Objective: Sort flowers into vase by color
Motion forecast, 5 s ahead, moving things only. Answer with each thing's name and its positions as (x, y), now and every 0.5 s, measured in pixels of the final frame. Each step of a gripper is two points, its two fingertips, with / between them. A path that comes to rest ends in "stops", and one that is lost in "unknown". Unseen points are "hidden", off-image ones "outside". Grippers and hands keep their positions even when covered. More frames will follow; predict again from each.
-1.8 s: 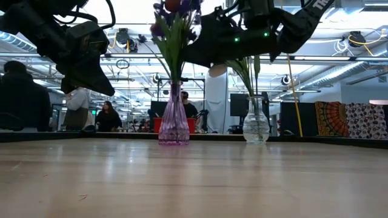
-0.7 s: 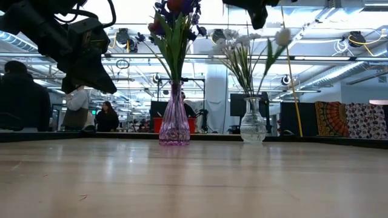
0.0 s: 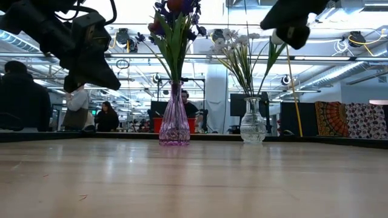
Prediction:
robot's left gripper: (119, 86)/(119, 84) (100, 95)/(100, 85) (54, 114)/(49, 108) (38, 111)/(33, 102) (68, 91)/(62, 68) (63, 62)/(47, 36) (69, 57)/(52, 33) outside outside outside (165, 67)/(164, 66)
robot's right gripper: (262, 26)/(262, 26) (234, 4)/(234, 4) outside outside outside (232, 37)/(232, 37) outside outside outside outside outside

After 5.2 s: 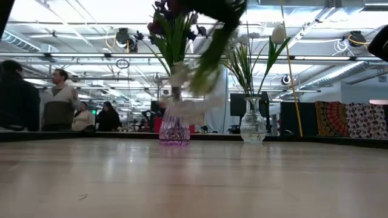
white blossom bunch: (200, 76) (230, 64) (249, 94) (267, 125) (278, 143) (278, 143) (278, 143) (278, 143) (278, 143) (280, 142) (297, 110)
robot's left gripper: (227, 28)/(226, 28) (240, 44)/(240, 44) (255, 81)/(247, 87) (253, 68)/(241, 81) (211, 49)/(207, 48) (154, 57)/(154, 57) (104, 68)/(104, 68) (89, 66)/(89, 66) (84, 60)/(84, 60) stops
robot's right gripper: outside (368, 47)/(368, 47) (347, 45)/(347, 45) (347, 45)/(347, 45) (334, 50)/(334, 50) (277, 44)/(277, 44) (282, 88)/(282, 88) (263, 107)/(277, 107) (276, 131)/(302, 131) (288, 158)/(296, 158) (340, 105)/(340, 104)

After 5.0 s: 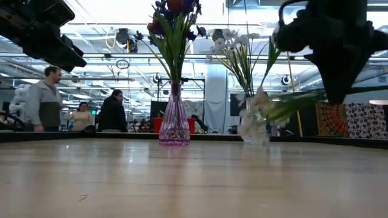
white blossom bunch: (297, 110) (336, 106) (313, 46) (283, 36) (249, 53) (250, 27) (270, 42) (256, 62) (245, 55) (251, 49) (251, 51)
robot's left gripper: (84, 62)/(84, 62) (93, 61)/(93, 61) (102, 55)/(102, 55) (103, 55)/(103, 55) (103, 56)/(103, 56) (103, 57)/(103, 57) stops
robot's right gripper: (340, 105)/(340, 104) (372, 102)/(372, 102) (315, 61)/(315, 61) (290, 48)/(290, 48) (255, 63)/(255, 63) (246, 38)/(246, 38) (267, 51)/(267, 51) (259, 77)/(259, 77) (248, 63)/(248, 63) (254, 58)/(254, 58) (248, 69)/(248, 69)

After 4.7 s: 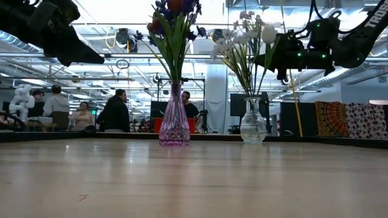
white blossom bunch: (253, 47) (250, 54) (247, 61) (244, 68) stops
robot's left gripper: (103, 59)/(103, 59) (103, 60)/(103, 59) (103, 60)/(103, 59) (103, 60)/(103, 60) (102, 62)/(102, 62) (102, 62)/(102, 62) (102, 62)/(102, 62) (100, 57)/(100, 57) (106, 48)/(106, 48) (101, 52)/(100, 52) (92, 40)/(92, 40)
robot's right gripper: (252, 60)/(252, 60) (246, 79)/(246, 80) (245, 87)/(245, 88) (250, 89)/(252, 90) (264, 78)/(267, 80) (291, 77)/(291, 77) (283, 60)/(283, 60) (271, 57)/(271, 57) (265, 53)/(265, 53) (268, 59)/(268, 59) (269, 61)/(269, 61)

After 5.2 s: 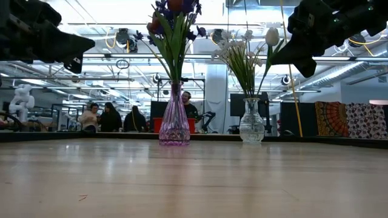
robot's left gripper: (92, 42)/(92, 42) (94, 50)/(94, 49) stops
robot's right gripper: (270, 62)/(270, 62) (271, 60)/(271, 60) (280, 57)/(280, 57) (297, 48)/(297, 48) (306, 52)/(306, 52) (308, 57)/(308, 57) stops

